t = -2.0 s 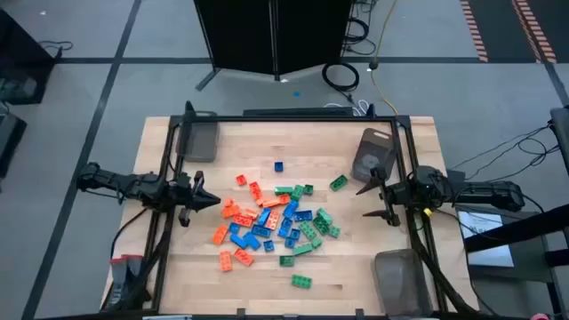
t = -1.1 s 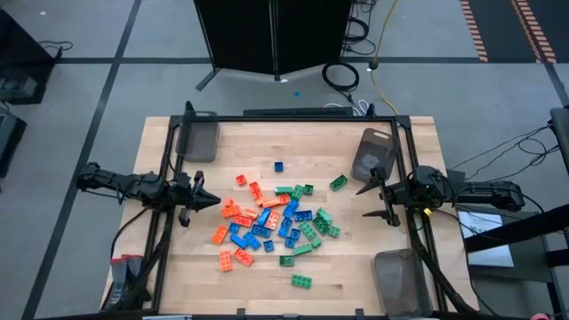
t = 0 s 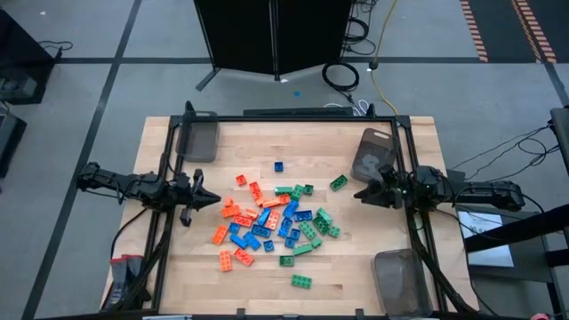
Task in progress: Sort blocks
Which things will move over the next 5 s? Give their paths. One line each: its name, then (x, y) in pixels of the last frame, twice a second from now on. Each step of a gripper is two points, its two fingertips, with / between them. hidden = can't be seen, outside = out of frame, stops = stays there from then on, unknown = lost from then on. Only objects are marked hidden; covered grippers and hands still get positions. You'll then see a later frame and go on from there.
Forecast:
robot's left gripper: (222, 199)/(221, 200) (196, 169)/(195, 171) (179, 141)/(179, 142) (204, 136)/(204, 137) (232, 178)/(232, 180) (229, 169)/(229, 171) (228, 183)/(229, 188) (230, 170)/(233, 177) (232, 166)/(240, 180) (232, 169)/(242, 182) (235, 173)/(242, 187)
robot's right gripper: (360, 200)/(353, 196) (358, 169)/(355, 169) (363, 161)/(359, 159) (364, 162)/(360, 158) (368, 165)/(362, 158) (370, 149)/(372, 130) (343, 165)/(347, 145) (335, 171)/(340, 153) stops

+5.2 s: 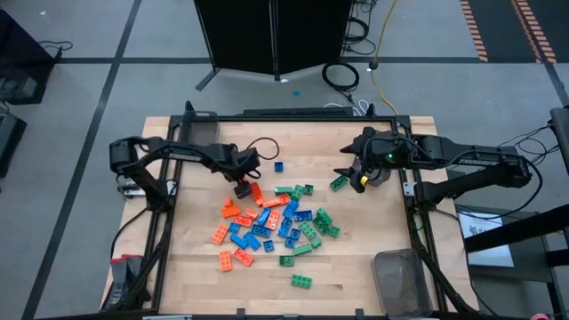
robot's left gripper: (238, 172)/(245, 187) (236, 177)/(239, 182) (233, 155)/(237, 161) (194, 117)/(200, 119) (197, 122)/(203, 123) (191, 123)/(205, 127) (224, 146)/(233, 157) (252, 169)/(248, 185) (255, 180)/(247, 194) (261, 186)/(252, 198) (256, 189)/(253, 194)

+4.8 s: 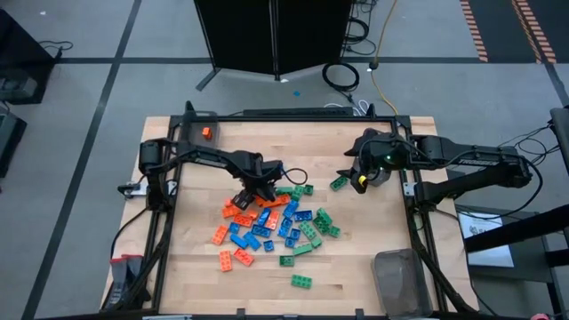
robot's left gripper: (257, 190)/(252, 198) (251, 170)/(250, 177) (204, 112)/(211, 115) (195, 127)/(201, 129) (190, 127)/(207, 134) (205, 123)/(221, 131) (254, 128)/(264, 142) (270, 148)/(274, 163) (275, 154)/(278, 170) (277, 161)/(279, 176) (277, 165)/(278, 171)

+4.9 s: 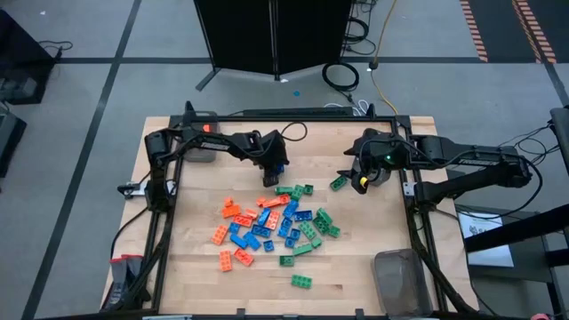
small blue block: (279, 168) (279, 164) (287, 132) (291, 124) (293, 133) (295, 139) (298, 143) (299, 144) (299, 144) (300, 144) (368, 116)
robot's left gripper: (276, 165)/(278, 172) (277, 163)/(278, 169) (289, 128)/(291, 134) (293, 125)/(295, 133) (296, 133)/(297, 141) (298, 138)/(298, 147) (302, 144)/(303, 153) (301, 143)/(302, 152) (301, 143)/(302, 152) (300, 142)/(301, 155) (281, 138)/(288, 156)
robot's right gripper: (337, 172)/(343, 155) (337, 172)/(343, 155) (324, 151)/(332, 132) (305, 141)/(310, 119) (297, 145)/(301, 123) (297, 144)/(301, 122) (293, 148)/(296, 126) (296, 151)/(298, 131) (297, 147)/(297, 138) (299, 144)/(300, 135) (362, 120)/(369, 116)

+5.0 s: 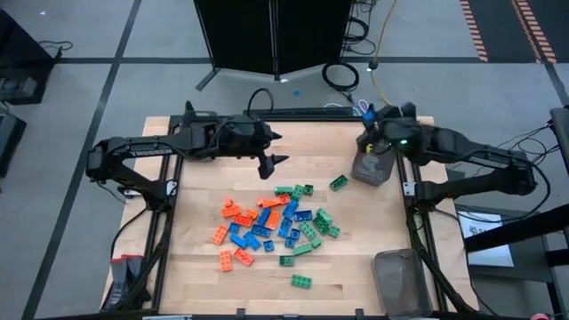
small blue block: (368, 116) hidden hidden (369, 175) stops
long green block: (284, 190) (284, 190) (284, 190) (284, 190) (284, 187) (286, 183) (290, 171) (298, 147) (304, 136) (306, 143) (308, 149)
robot's left gripper: (281, 138)/(288, 156) (281, 139)/(287, 156) (277, 143)/(283, 161) (283, 169)/(284, 186) (283, 184)/(283, 198) (283, 185)/(283, 187) (297, 166)/(297, 168) (295, 127)/(296, 130) (303, 138)/(303, 141) (304, 146)/(304, 150) (306, 148)/(306, 151)
robot's right gripper: (362, 120)/(369, 116) (376, 159)/(383, 157) (365, 159)/(386, 155) (351, 143)/(370, 136) (351, 142)/(370, 134) (351, 142)/(369, 134) (330, 139)/(345, 126) (313, 135)/(323, 111) (305, 148)/(310, 122) (307, 156)/(308, 129) (308, 153)/(307, 143)

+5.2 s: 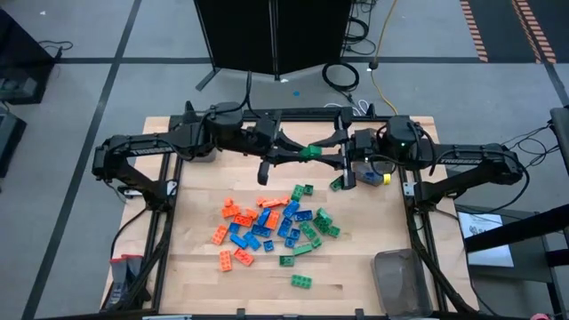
long green block: (309, 152) (308, 151) (320, 157) (363, 206) (384, 254) hidden (387, 280) stops
gray plastic container: (373, 156) (373, 156) (373, 156) (373, 156) (373, 156) (373, 156) (373, 156) (373, 156) (374, 155) (376, 150) (380, 145)
robot's left gripper: (308, 150)/(308, 153) (310, 140)/(309, 154) (300, 137)/(301, 155) (287, 146)/(288, 164) stops
robot's right gripper: (308, 156)/(308, 149) (307, 156)/(307, 150) (317, 150)/(317, 144) (364, 208)/(364, 204) (386, 266)/(387, 262) (388, 280)/(393, 269) (383, 248)/(391, 237) (379, 193)/(379, 193) (376, 188)/(376, 188) (383, 171)/(383, 171) (394, 159)/(394, 159)

